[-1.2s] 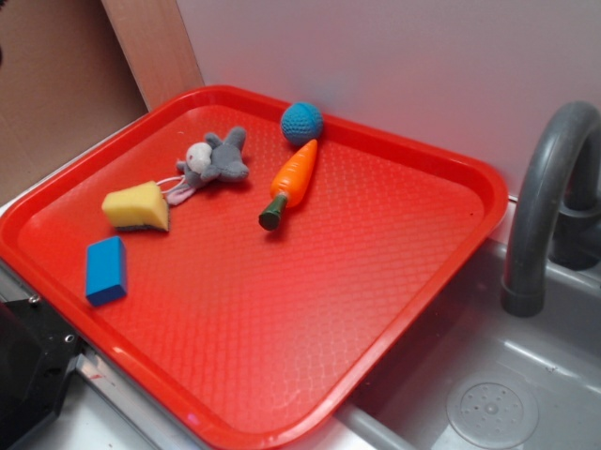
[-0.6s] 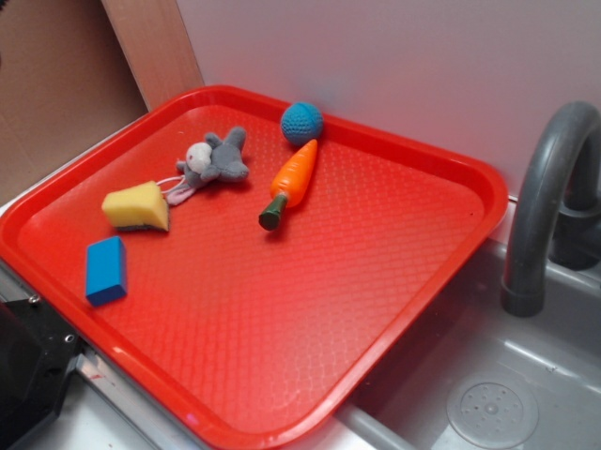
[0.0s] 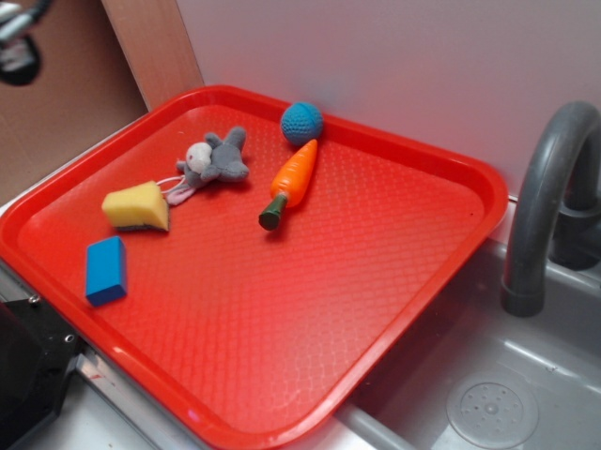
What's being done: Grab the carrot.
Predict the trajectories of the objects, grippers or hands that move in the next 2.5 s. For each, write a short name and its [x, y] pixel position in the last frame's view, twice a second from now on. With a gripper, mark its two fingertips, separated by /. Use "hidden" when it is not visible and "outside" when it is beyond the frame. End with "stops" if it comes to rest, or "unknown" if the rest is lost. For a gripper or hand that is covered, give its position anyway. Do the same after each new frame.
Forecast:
orange toy carrot: [291, 183] [291, 183] [291, 183] [292, 185] [294, 188] [222, 143]
robot's right gripper: [9, 72]/[60, 86] [172, 95]/[237, 101] [263, 169]/[325, 177] [289, 201]/[342, 213] [271, 214]/[315, 228] [175, 109]/[222, 117]

